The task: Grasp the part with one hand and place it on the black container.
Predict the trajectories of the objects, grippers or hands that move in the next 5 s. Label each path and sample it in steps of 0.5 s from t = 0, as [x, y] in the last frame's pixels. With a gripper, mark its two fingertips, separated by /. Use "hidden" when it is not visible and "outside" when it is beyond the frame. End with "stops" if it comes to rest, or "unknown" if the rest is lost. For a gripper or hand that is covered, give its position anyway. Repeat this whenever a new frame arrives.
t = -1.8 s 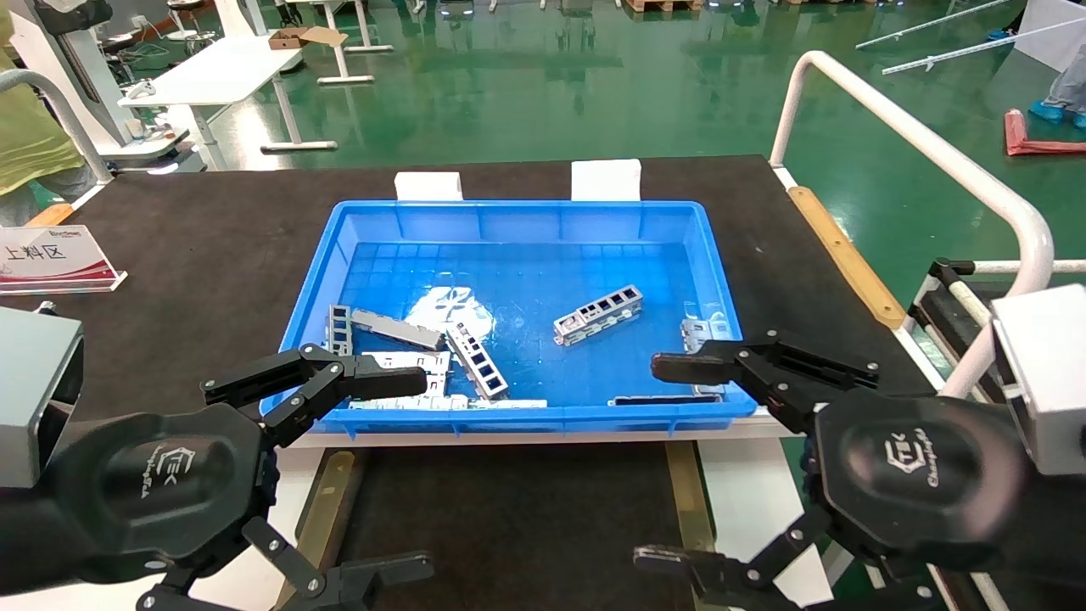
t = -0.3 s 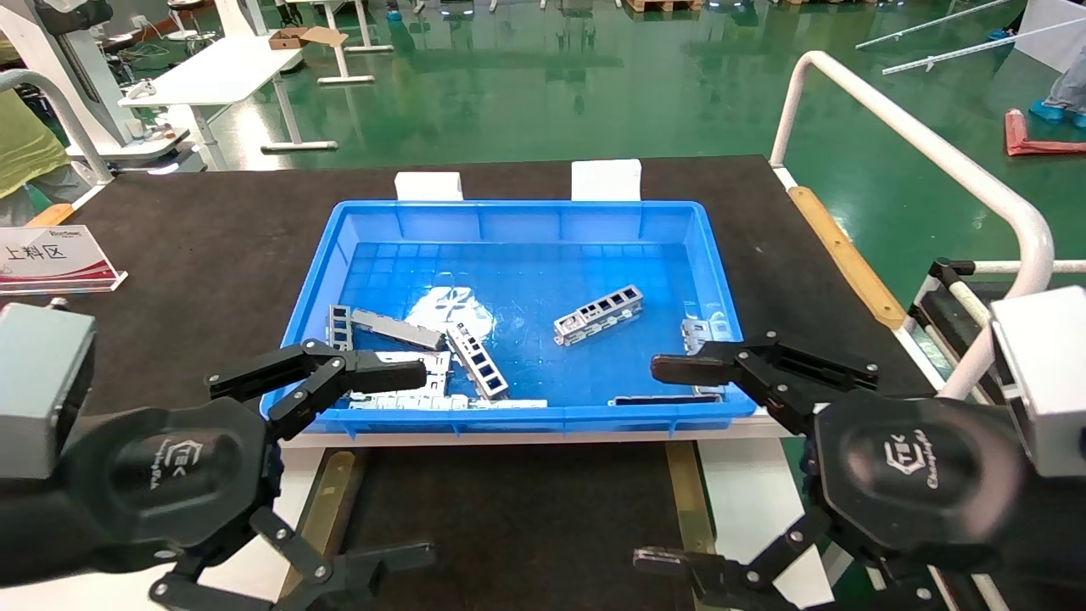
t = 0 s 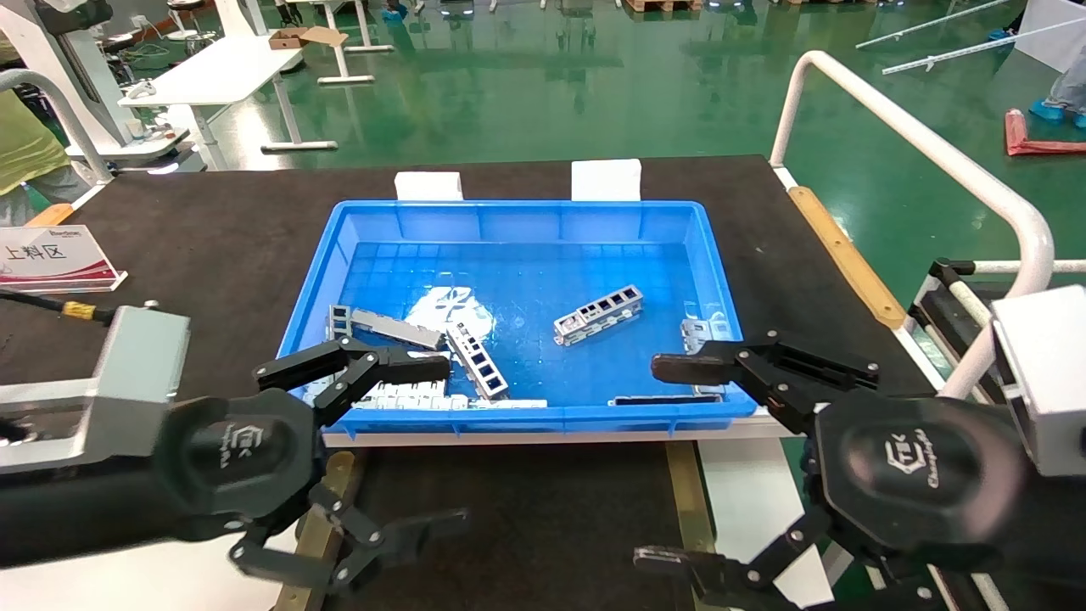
gray slotted metal part: [599, 316] [599, 316] [599, 316] [599, 316] [599, 316] [599, 316] [599, 316] [599, 316] [607, 324] [609, 322] [620, 289]
robot's left gripper: [434, 477]/[422, 354] [522, 353]/[491, 271] [578, 275]/[538, 217] [608, 298]/[567, 247] [602, 320]/[561, 274] [595, 329]/[551, 287] [594, 331]/[551, 292] [590, 331]/[553, 298] [582, 333]/[561, 315] [577, 321]/[570, 316] [591, 282]/[587, 278]
robot's right gripper: [674, 546]/[680, 395] [674, 546]/[680, 395] [674, 546]/[680, 395] [674, 546]/[680, 395] [674, 546]/[680, 395] [674, 546]/[680, 395] [674, 546]/[680, 395] [665, 532]/[672, 403] [651, 499]/[656, 426] [647, 470]/[648, 449] [647, 463]/[648, 456]

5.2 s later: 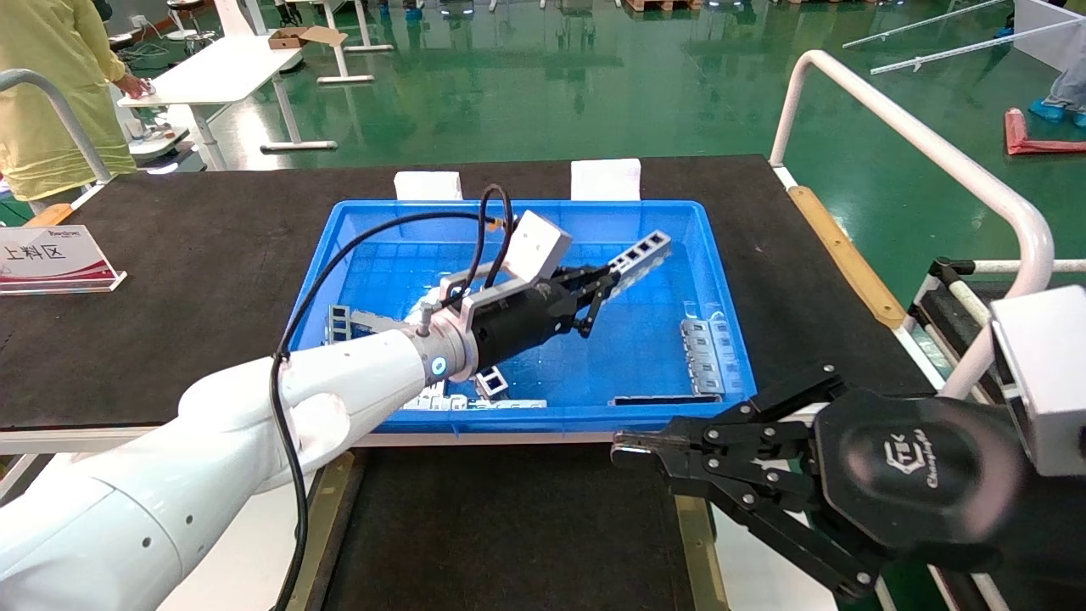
gray slotted metal part: [630, 270] [636, 297] [643, 325] [638, 401] [615, 524] [582, 546] [552, 535] [538, 517] stops
robot's left gripper: [598, 267]/[593, 263] [615, 266]/[611, 262] [599, 304]/[595, 299] [575, 380]/[571, 374] [553, 534]/[550, 528] [534, 561]/[530, 557] [523, 536]/[518, 535] [512, 526]/[508, 526] [512, 525]/[508, 527] [511, 533]/[506, 535] [517, 535]/[505, 540]

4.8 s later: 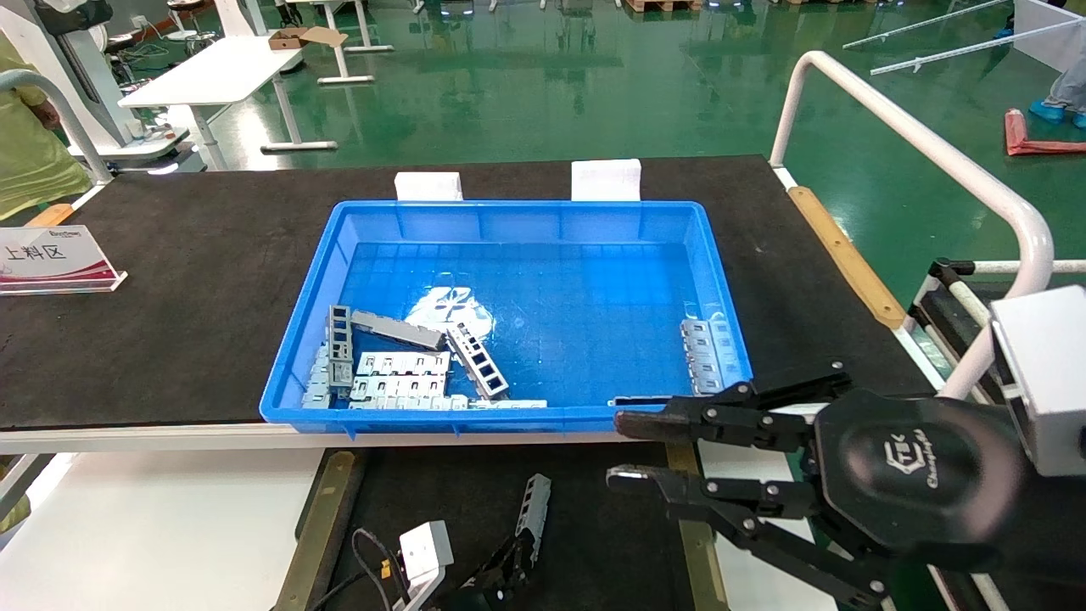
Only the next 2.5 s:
robot's left gripper: [512, 537]/[505, 540] [529, 528]/[507, 536] [545, 525]/[503, 535] [535, 549]/[484, 542] [517, 569]/[468, 542] [487, 576]/[444, 534]
robot's right gripper: [647, 471]/[649, 448] [652, 501]/[657, 424] [666, 533]/[673, 402] [673, 546]/[680, 395] stops

